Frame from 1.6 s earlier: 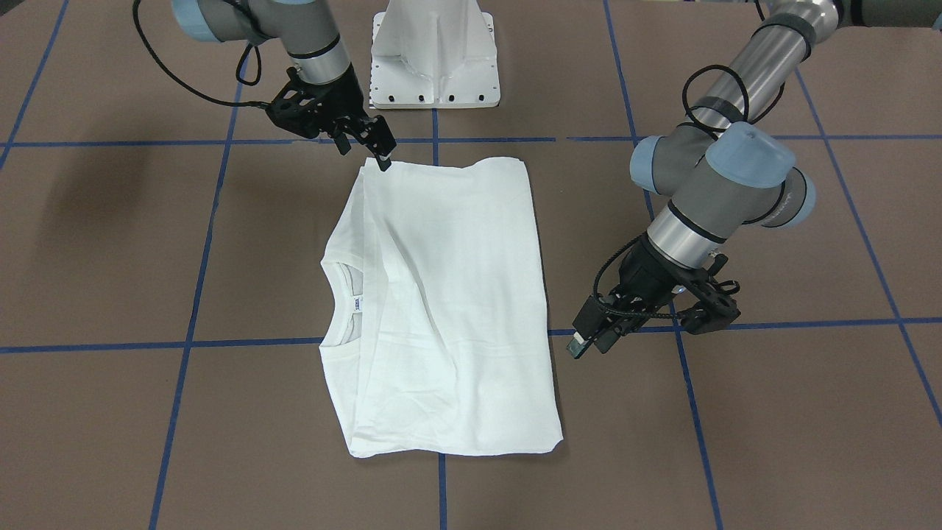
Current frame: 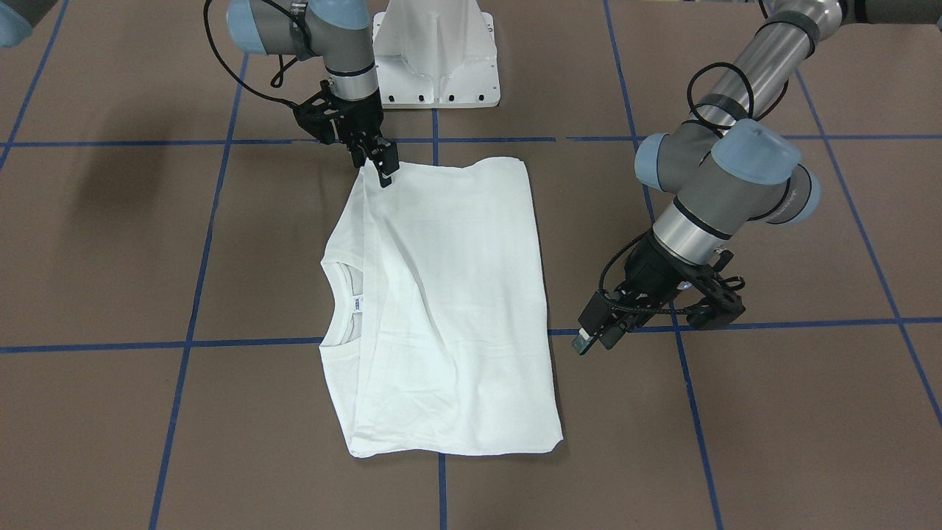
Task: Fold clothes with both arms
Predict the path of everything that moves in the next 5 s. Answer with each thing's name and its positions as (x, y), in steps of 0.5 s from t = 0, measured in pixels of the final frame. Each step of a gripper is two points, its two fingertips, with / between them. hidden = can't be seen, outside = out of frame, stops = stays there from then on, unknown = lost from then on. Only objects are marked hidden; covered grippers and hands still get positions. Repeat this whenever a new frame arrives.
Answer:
white T-shirt: (445, 309) (445, 309) (445, 309) (443, 307) (441, 305) (439, 302) (437, 298) (436, 296) (436, 296) (429, 284) (420, 267)
robot's left gripper: (602, 346)/(577, 351) (603, 347)/(577, 351) (603, 347)/(578, 351) (603, 347)/(578, 352) (595, 317)/(572, 321) (539, 201)/(519, 204) (521, 157)/(501, 163) (513, 149)/(493, 156) (505, 151)/(492, 155) (496, 150)/(496, 150) (488, 120)/(488, 121)
robot's right gripper: (386, 186)/(360, 167) (384, 186)/(366, 172) (385, 183)/(371, 171) (379, 176)/(377, 174) (377, 171)/(375, 169) (366, 163)/(363, 161) (365, 160)/(363, 159) (365, 160)/(363, 158) (365, 160)/(363, 159) (363, 160)/(361, 159) (351, 133)/(349, 132)

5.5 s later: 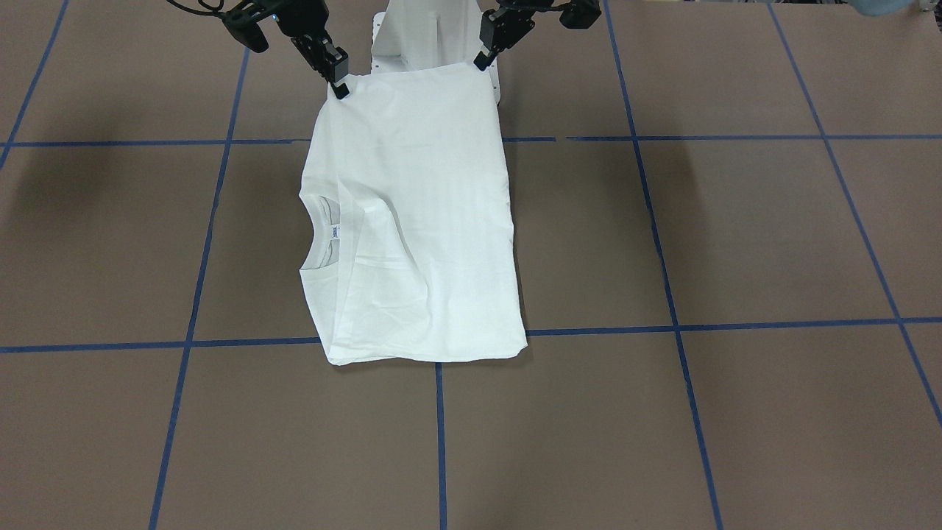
white T-shirt: (414, 224) (414, 253) (416, 278) (418, 290) (419, 302) stops
robot's left gripper: (478, 71)/(478, 71) (476, 138)/(476, 138) (494, 244)/(493, 244) (501, 286)/(501, 287) (520, 330)/(518, 330) (580, 359)/(556, 363) (678, 356)/(651, 353) (871, 332)/(837, 319) outside outside outside
robot's right gripper: (344, 99)/(342, 97) (342, 162)/(340, 160) (340, 238)/(337, 236) (343, 279)/(341, 276) (346, 324)/(332, 312) (261, 386)/(216, 357) (134, 390)/(77, 374) outside outside outside outside

